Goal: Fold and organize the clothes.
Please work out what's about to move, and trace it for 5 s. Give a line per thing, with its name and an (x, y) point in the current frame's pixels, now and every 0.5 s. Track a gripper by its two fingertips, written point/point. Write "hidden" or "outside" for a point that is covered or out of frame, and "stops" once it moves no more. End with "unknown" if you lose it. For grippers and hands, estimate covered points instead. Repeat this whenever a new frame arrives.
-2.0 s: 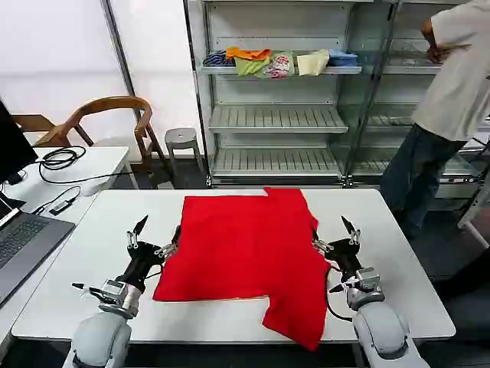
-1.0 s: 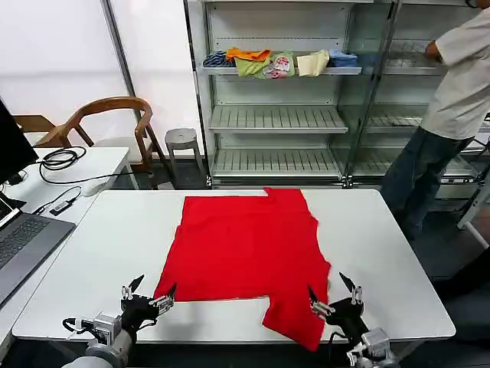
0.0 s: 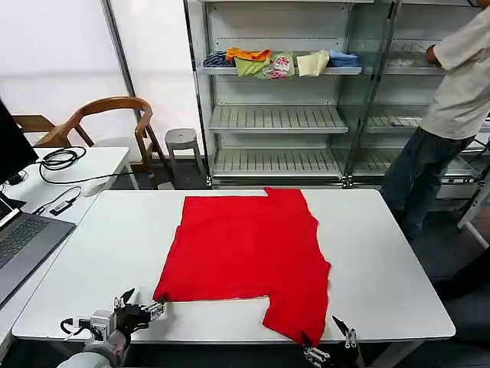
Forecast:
red T-shirt: (250, 255) (250, 254) (250, 253) (249, 250) (249, 243) (248, 236) (247, 232) stops
robot's left gripper: (137, 288)/(164, 290) (153, 291)/(154, 291) (159, 292)/(160, 292) (160, 276)/(161, 276) (167, 256)/(168, 256) (172, 241)/(173, 241) (172, 237)/(173, 237) (162, 238)/(184, 238) (158, 232)/(180, 232) (154, 234)/(177, 235) (164, 244)/(172, 245)
robot's right gripper: (303, 332)/(330, 320) (317, 328)/(317, 328) (313, 327)/(313, 327) (314, 302)/(314, 302) (311, 265)/(311, 265) (309, 242)/(309, 242) (308, 232)/(308, 232) (295, 231)/(312, 225) (298, 231)/(320, 223) (306, 237)/(330, 231) (319, 254)/(321, 254)

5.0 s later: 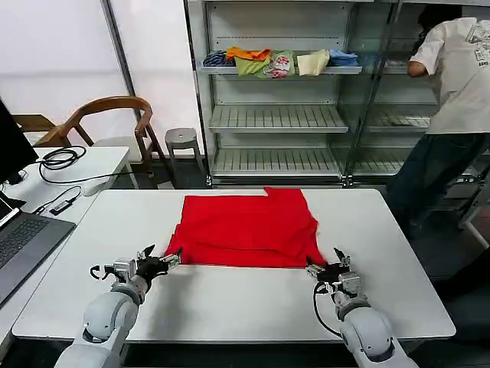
red T-shirt: (247, 231) (247, 231) (247, 232) (247, 245) (247, 261) (249, 267) stops
robot's left gripper: (164, 244)/(172, 245) (167, 252)/(168, 252) (169, 258)/(169, 258) (165, 270)/(166, 270) (162, 288)/(163, 288) (147, 289)/(174, 293) (150, 266)/(176, 271) (159, 238)/(183, 242) (165, 223)/(187, 226) (167, 219)/(188, 222) (167, 220)/(188, 222)
robot's right gripper: (319, 254)/(321, 254) (317, 260)/(317, 260) (318, 262)/(318, 262) (322, 275)/(322, 275) (324, 294)/(324, 294) (315, 305)/(343, 295) (322, 266)/(350, 259) (311, 223)/(336, 218) (300, 202)/(322, 199) (290, 200)/(311, 198) (289, 205)/(309, 204)

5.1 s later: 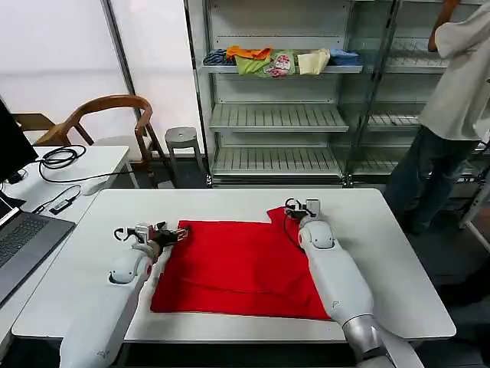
red T-shirt: (249, 268) (249, 268) (247, 268) (245, 268) (243, 271) (242, 278) (242, 280) stops
robot's left gripper: (167, 220)/(188, 223) (180, 222)/(180, 222) (181, 221)/(182, 222) (178, 217)/(179, 217) (177, 228)/(178, 228) (175, 240)/(176, 240) (173, 250)/(174, 250) (171, 257)/(172, 258) (162, 258)/(182, 263) (153, 257)/(177, 262) (152, 264)/(178, 265)
robot's right gripper: (289, 206)/(309, 205) (296, 208)/(296, 208) (296, 209)/(296, 209) (299, 208)/(299, 208) (303, 215)/(303, 215) (302, 231)/(302, 231) (305, 242)/(305, 242) (309, 247)/(309, 247) (302, 255)/(319, 252) (306, 259)/(331, 253) (322, 259)/(349, 254)

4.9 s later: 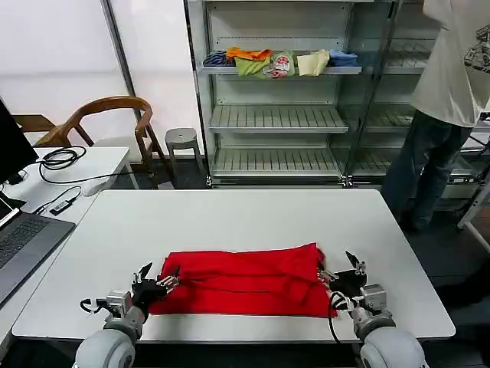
red T-shirt: (242, 282) (242, 282) (242, 282) (233, 282) (190, 280) (178, 278) (199, 276) (207, 278) stops
robot's left gripper: (152, 262)/(178, 263) (151, 268)/(174, 268) (167, 273)/(168, 273) (166, 272)/(166, 272) (117, 260)/(117, 260) (118, 243)/(119, 243) (174, 245)/(175, 245) (209, 253)/(209, 253) (209, 252)/(236, 257) (230, 247)/(256, 251) (186, 237)/(213, 240)
robot's right gripper: (319, 258)/(346, 253) (324, 262)/(352, 256) (326, 262)/(353, 256) (324, 262)/(351, 255) (321, 258)/(349, 251) (329, 260)/(357, 253) (339, 264)/(369, 258) (344, 265)/(374, 259) (342, 264)/(372, 258) (339, 262)/(368, 256) (332, 258)/(361, 252)

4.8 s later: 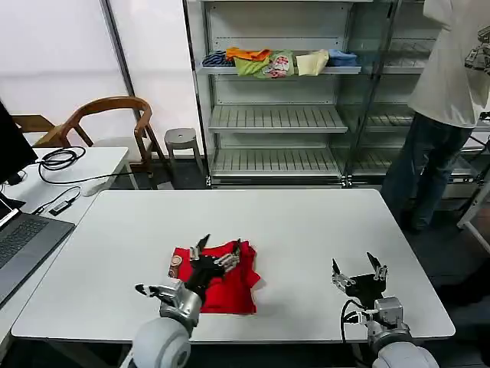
red T-shirt: (210, 280) (210, 280) (210, 280) (209, 279) (208, 279) (188, 278) (140, 271) (107, 267) (173, 272) (208, 266) (220, 264)
robot's left gripper: (213, 234)/(240, 238) (166, 251)/(193, 252) (158, 265)/(184, 265) (175, 273)/(176, 273) (177, 273)/(178, 273) (167, 258)/(168, 258) (97, 245)/(97, 245) (98, 239)/(98, 239) (203, 256)/(204, 256) (221, 240)/(242, 242) (238, 230)/(264, 228)
robot's right gripper: (334, 259)/(364, 253) (332, 258)/(361, 252) (331, 256)/(360, 251) (330, 255)/(359, 250) (330, 258)/(360, 252) (328, 257)/(358, 251) (323, 253)/(352, 247) (332, 258)/(361, 252) (341, 261)/(370, 255) (344, 254)/(374, 247) (343, 247)/(372, 241)

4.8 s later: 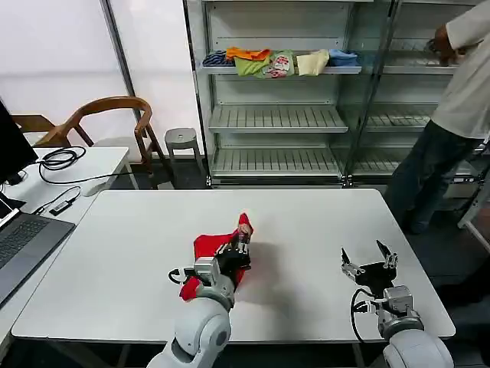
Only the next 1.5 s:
red T-shirt: (217, 264) (224, 266) (230, 267) (237, 269)
robot's left gripper: (227, 235)/(254, 234) (230, 215)/(256, 212) (160, 205)/(187, 208) (140, 207)/(169, 213)
robot's right gripper: (344, 249)/(374, 242) (344, 243)/(374, 237) (338, 225)/(367, 219) (333, 216)/(361, 210)

